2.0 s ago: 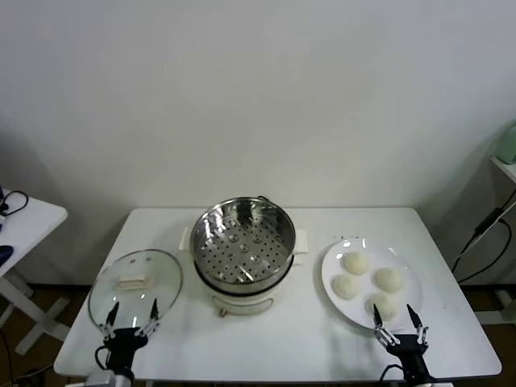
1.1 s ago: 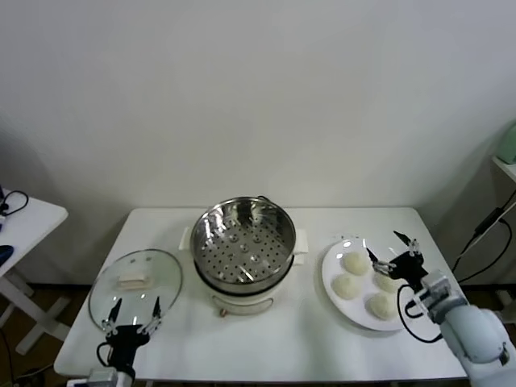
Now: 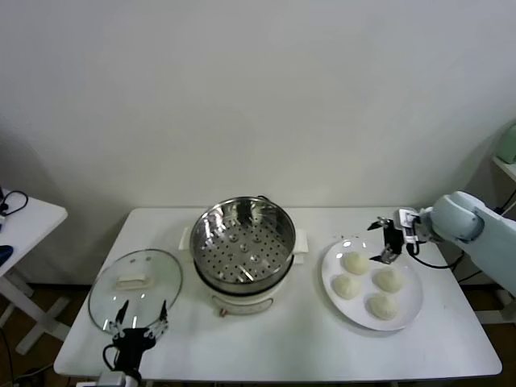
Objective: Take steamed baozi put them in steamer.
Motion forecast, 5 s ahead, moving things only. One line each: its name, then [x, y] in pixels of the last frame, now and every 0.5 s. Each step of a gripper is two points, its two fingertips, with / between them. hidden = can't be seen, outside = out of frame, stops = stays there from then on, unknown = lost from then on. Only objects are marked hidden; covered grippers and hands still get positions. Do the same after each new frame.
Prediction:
white baozi: [356, 263] [356, 263] [356, 263] [355, 263] [355, 260] [355, 241] [326, 196] [283, 205] [266, 212] [255, 219] [246, 225]
robot's left gripper: [127, 304]/[162, 303] [126, 304]/[161, 304] [123, 306]/[158, 306] [122, 306]/[157, 306] stops
robot's right gripper: [366, 232]/[367, 262] [362, 240]/[367, 268] [357, 248]/[361, 275] [355, 252]/[358, 277] [354, 252]/[356, 273] [353, 227]/[359, 249] [307, 189]/[324, 210] [264, 203]/[289, 215] [242, 216]/[265, 224] [236, 222]/[258, 229] [232, 220]/[257, 230]

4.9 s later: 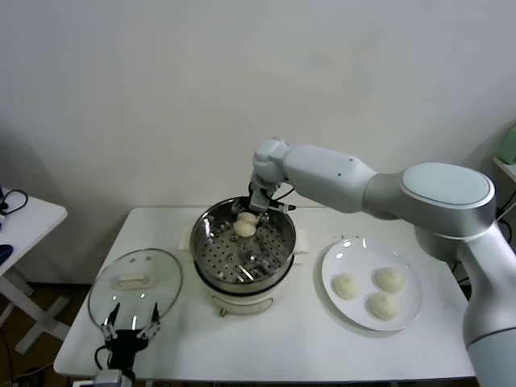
white baozi: [347, 285] [347, 285] [347, 285] [347, 285] [347, 285] [347, 285] [347, 285] [346, 284] [347, 275] [337, 244] [288, 219]
robot's right gripper: [233, 222]/[256, 230] [243, 205]/[269, 220] [317, 198]/[334, 224] [358, 248]/[367, 278] [355, 268]/[361, 297] [349, 269]/[354, 297] [345, 272]/[350, 300] [345, 276]/[348, 297] [346, 269]/[350, 289] [340, 230]/[346, 252] [282, 203]/[286, 227]

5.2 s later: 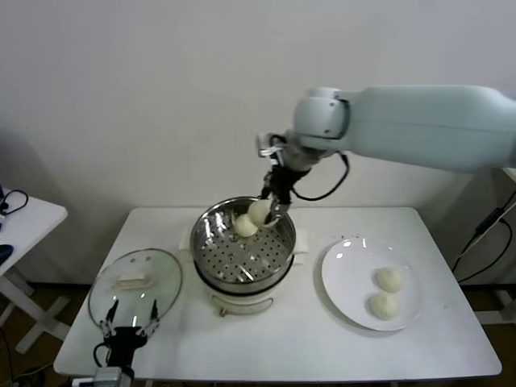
white baozi: [260, 213] [242, 227] [223, 241] [219, 243] stops
robot's right gripper: [256, 206]/[260, 229] [229, 228]/[232, 250] [221, 235]/[222, 256] [220, 231]/[219, 258] [245, 217]/[247, 246] [333, 234]/[342, 264] [377, 269]/[389, 300] [384, 287]/[397, 317] [380, 290]/[392, 321] [378, 292]/[390, 321] [378, 293]/[387, 316]

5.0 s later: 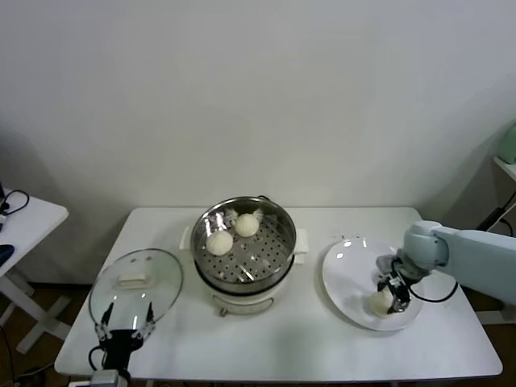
white baozi: [382, 302] [369, 258] [327, 235] [272, 237] [249, 254] [241, 267] stops
robot's right gripper: [378, 293]/[387, 316] [367, 252]/[380, 274] [306, 203]/[326, 223] [254, 230]/[279, 240] [234, 256]/[258, 262] [227, 266]/[253, 272] [237, 248]/[269, 258] [326, 221]/[350, 245] [381, 247]/[397, 275] [389, 260]/[402, 288] [388, 267]/[400, 294]

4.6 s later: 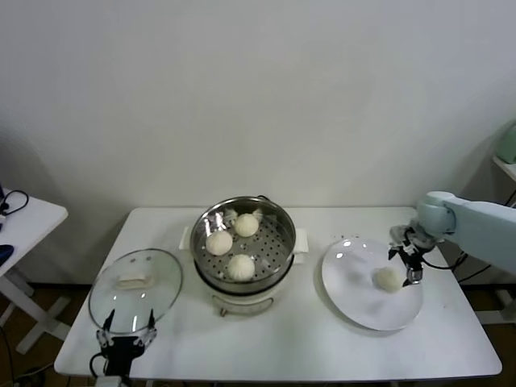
white baozi: [389, 280] [389, 279] [389, 276] [384, 256] [354, 212] [303, 204] [276, 218] [270, 235] [268, 247] stops
robot's left gripper: [112, 313]/[149, 311] [111, 313]/[148, 312] [111, 312]/[148, 311] [111, 310]/[148, 309] [111, 308]/[148, 307] [111, 308]/[148, 306] [110, 307]/[147, 306] [109, 307]/[146, 306] [109, 306]/[146, 305] stops
robot's right gripper: [389, 261]/[402, 289] [387, 268]/[399, 295] [388, 272]/[395, 290] [384, 253]/[391, 269] [353, 205]/[360, 223] [299, 191]/[307, 211] [273, 212]/[280, 231] [269, 232]/[275, 252] [267, 229]/[276, 258] [273, 192]/[275, 224] [289, 155]/[274, 183]

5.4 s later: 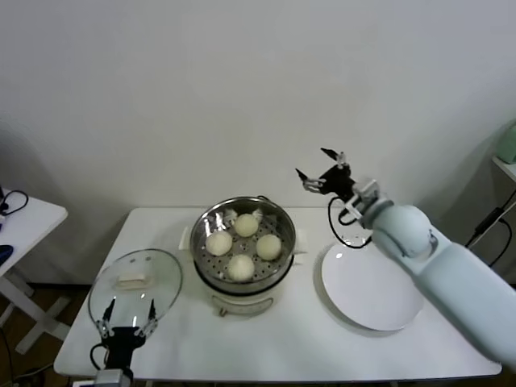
robot's left gripper: [112, 302]/[149, 302] [107, 300]/[145, 299] [96, 296]/[135, 295] [95, 282]/[128, 290] [113, 280]/[132, 294] [118, 272]/[132, 288] [119, 265]/[131, 282] [119, 262]/[129, 278] [122, 263]/[130, 276] [127, 271]/[129, 274] [122, 266]/[123, 267]
robot's right gripper: [324, 151]/[297, 171] [369, 197]/[338, 204] [385, 254]/[354, 255] [392, 279]/[361, 277] [393, 285]/[362, 283] [396, 289]/[365, 286] [399, 291]/[367, 287] [399, 292]/[367, 288] [399, 293]/[368, 288] [402, 293]/[370, 288] [404, 293]/[372, 288]

